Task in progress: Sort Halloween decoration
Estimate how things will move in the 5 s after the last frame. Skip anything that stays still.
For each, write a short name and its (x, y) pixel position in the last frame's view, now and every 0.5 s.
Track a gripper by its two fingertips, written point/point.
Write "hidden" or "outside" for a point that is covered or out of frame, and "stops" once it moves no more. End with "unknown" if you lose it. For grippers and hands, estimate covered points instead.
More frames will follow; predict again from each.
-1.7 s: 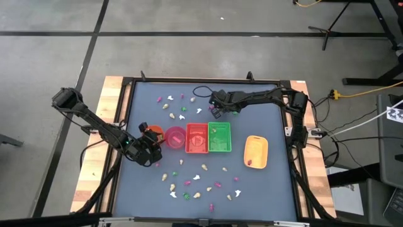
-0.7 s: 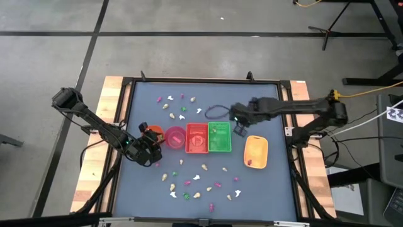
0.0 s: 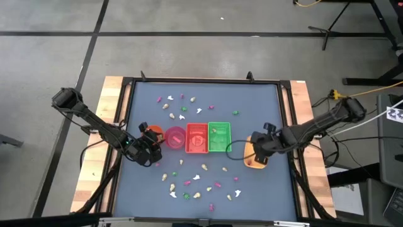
robot's left gripper: (164, 135)/(166, 140) (164, 135)/(166, 140) (164, 135)/(166, 140) (164, 135)/(166, 140) (164, 135)/(166, 140) (164, 135)/(166, 140) (169, 152)/(170, 158) (165, 162)/(165, 168) (159, 164)/(159, 169) stops

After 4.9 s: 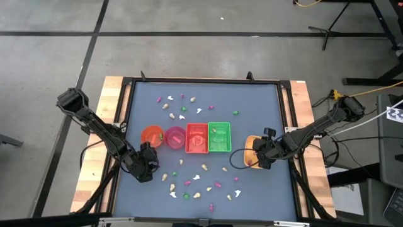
purple toy figure: (157, 165) (165, 159) (173, 153) (181, 144) (184, 137) (185, 132) (185, 132) (185, 132) (185, 130) stops
robot's left gripper: (159, 163)/(159, 167) (160, 166)/(160, 166) (174, 160)/(174, 161) (183, 144)/(183, 145) (186, 138)/(187, 139) (188, 132)/(188, 133) (188, 133)/(188, 134) (188, 132)/(188, 133) (187, 130)/(187, 131) stops
robot's right gripper: (257, 152)/(258, 145) (255, 152)/(257, 146) (240, 156)/(240, 150) (225, 143)/(226, 136) (210, 137)/(210, 130) (197, 135)/(196, 128) (190, 135)/(190, 128) (190, 138)/(189, 131) (190, 135)/(189, 127) (188, 134)/(187, 126) (186, 134)/(185, 127)

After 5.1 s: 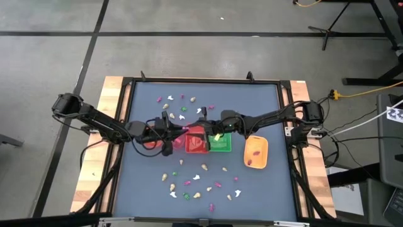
purple toy figure: (185, 128) (185, 128) (189, 129) (203, 132) hidden hidden hidden hidden hidden hidden hidden
robot's right gripper: (186, 134)/(185, 128) (186, 132)/(186, 131) (186, 133)/(186, 132) (203, 135)/(203, 133) (237, 142)/(237, 141) (252, 147)/(253, 146) (252, 147)/(253, 145) (251, 147)/(252, 140) (251, 148)/(252, 141) (244, 148)/(246, 141) (234, 160)/(236, 152)

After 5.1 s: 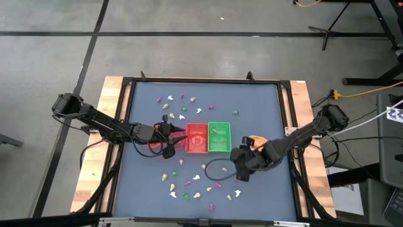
robot's right gripper: (233, 163)/(235, 155) (226, 170)/(227, 162) (223, 171)/(224, 163) (224, 172)/(225, 164) (224, 171)/(225, 166) (224, 170)/(224, 168) (221, 170)/(221, 168) (222, 153)/(222, 151) (225, 138)/(225, 135) (225, 133)/(226, 131) (225, 134)/(225, 131)

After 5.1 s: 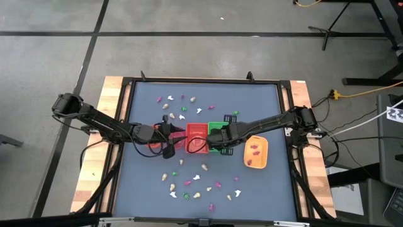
robot's left gripper: (187, 131)/(188, 137) (187, 131)/(188, 137) (187, 131)/(188, 137) (186, 131)/(187, 137) (180, 153)/(179, 160) (175, 168)/(173, 174) stops

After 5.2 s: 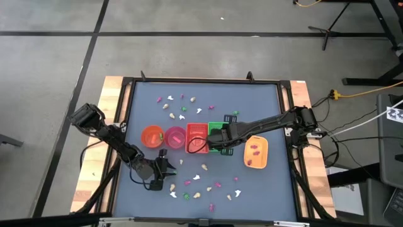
small green toy spider: (174, 173) (174, 173) (176, 171) (178, 160) (174, 147) (160, 137) (153, 132) (151, 134) (151, 137) hidden hidden
robot's left gripper: (177, 171)/(176, 175) (176, 173)/(176, 174) (178, 174)/(177, 175) (182, 160)/(182, 161) (176, 147)/(176, 149) (160, 140)/(161, 141) (151, 130)/(152, 131) (151, 131)/(152, 133) (150, 130)/(153, 134) (166, 136)/(167, 142) (169, 163)/(167, 170)
robot's right gripper: (225, 135)/(226, 130) (226, 135)/(226, 130) (233, 134)/(233, 129) (242, 128)/(243, 122) (247, 124)/(248, 118) (250, 120)/(252, 113) (249, 121)/(251, 115) (247, 123)/(248, 117) (247, 127)/(248, 121) stops

